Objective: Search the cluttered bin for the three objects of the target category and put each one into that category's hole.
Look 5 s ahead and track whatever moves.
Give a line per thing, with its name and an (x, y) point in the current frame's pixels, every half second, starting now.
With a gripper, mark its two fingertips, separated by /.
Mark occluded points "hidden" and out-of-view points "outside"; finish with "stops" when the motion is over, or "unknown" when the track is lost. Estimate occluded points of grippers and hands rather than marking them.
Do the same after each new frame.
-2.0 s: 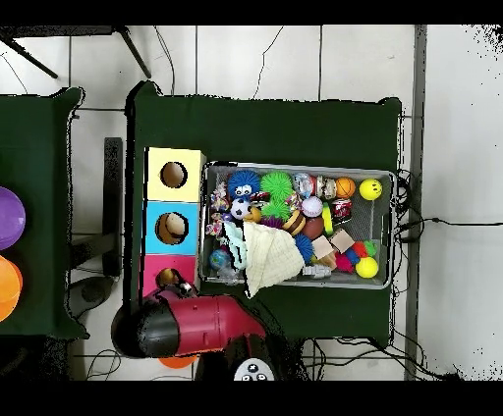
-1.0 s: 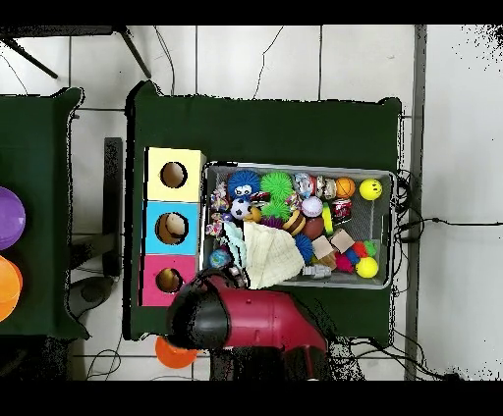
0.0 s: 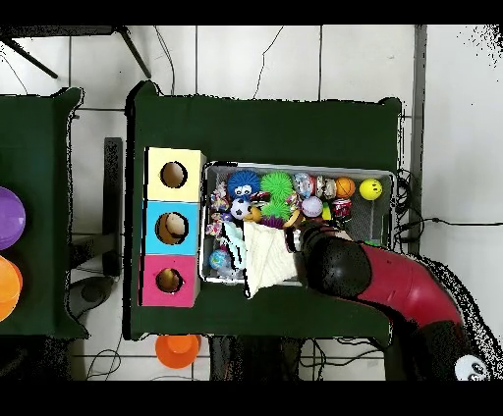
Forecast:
gripper: (309, 223)/(309, 223) (304, 202)/(304, 202) (298, 186)/(298, 186) (292, 183)/(292, 183) (277, 187)/(278, 187) (269, 190)/(285, 185) (269, 191)/(285, 185) (270, 185)/(286, 181) (275, 180)/(290, 176) (268, 185)/(284, 182) (259, 194)/(274, 190)

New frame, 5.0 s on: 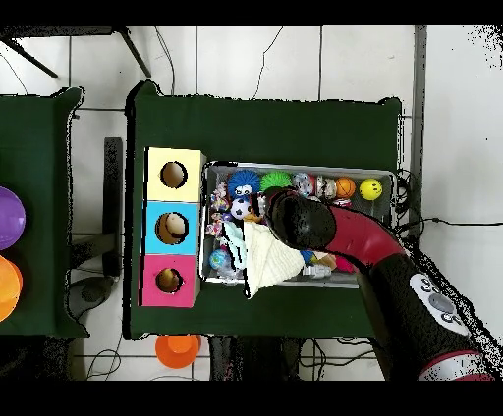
gripper: (257, 196)/(272, 192) (251, 201)/(266, 197) (240, 210)/(254, 206) (236, 220)/(250, 215) (240, 227)/(253, 222) (244, 227)/(258, 222) (250, 224)/(264, 220) (252, 221)/(265, 216) (249, 221)/(262, 217) (255, 218)/(256, 218) (255, 217)/(256, 217)

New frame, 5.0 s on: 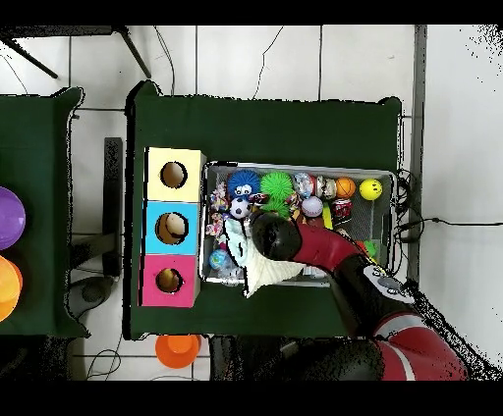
small yellow toy: (255, 218) (260, 214) (268, 204) (267, 199) (260, 196) (239, 198) (216, 216) (207, 229) (207, 228) (196, 232) (174, 243)
purple spiky ball: hidden hidden (272, 223) (272, 221) (267, 218) (243, 212) (216, 210) (214, 222) (217, 222) (213, 224) (214, 227)
dark soda can: (260, 199) (260, 196) (259, 189) (260, 194) stops
mini soccer ball: (240, 207) (241, 208) (249, 214) (243, 211) stops
cream cloth: (270, 260) (271, 260) (271, 261) (271, 261) (270, 260) (267, 257) (266, 255) stops
gripper: (255, 217)/(256, 217) (258, 214)/(259, 213) (273, 208)/(275, 207) (270, 204)/(271, 203) (263, 200)/(264, 200) (241, 202)/(242, 201) (216, 224)/(217, 223) (207, 236)/(208, 235) (208, 234)/(209, 233) (195, 237)/(196, 236) (174, 249)/(175, 248)

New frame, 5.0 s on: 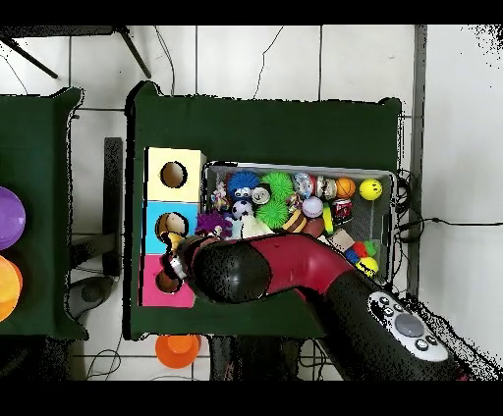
small yellow toy: (174, 241) (167, 257) hidden hidden hidden hidden hidden hidden hidden hidden (164, 279)
purple spiky ball: (214, 227) (213, 232) (213, 238) stops
gripper: (178, 246)/(179, 245) (167, 262)/(168, 261) (171, 276)/(173, 275) (180, 279)/(181, 278) (180, 274)/(181, 274) (179, 274)/(181, 274) (178, 274)/(180, 273) (174, 271)/(175, 271) (171, 274)/(172, 273) (170, 276)/(171, 276) (165, 286)/(166, 285)

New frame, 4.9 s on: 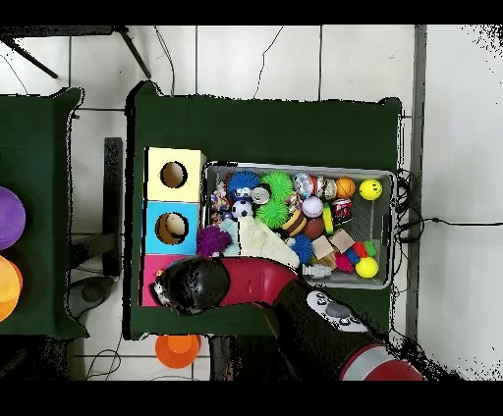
gripper: (167, 284)/(168, 283) (161, 288)/(163, 287) (154, 293)/(168, 284) (156, 294)/(170, 285) (162, 296)/(176, 287) (169, 293)/(182, 283) (179, 286)/(192, 276) (179, 285)/(193, 275) (179, 284)/(193, 275) (177, 267)/(191, 259) (181, 244)/(196, 237)

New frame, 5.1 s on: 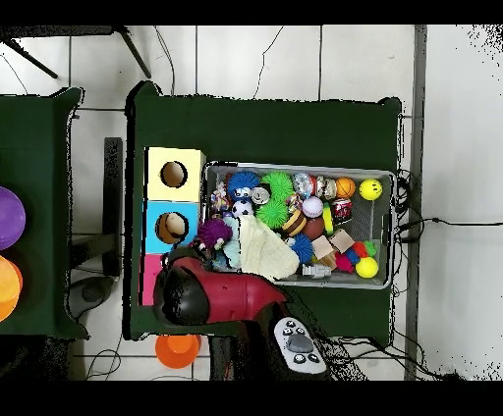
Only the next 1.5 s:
gripper: (181, 243)/(196, 236) (181, 243)/(195, 236) (180, 253)/(195, 246) (184, 270)/(200, 263)

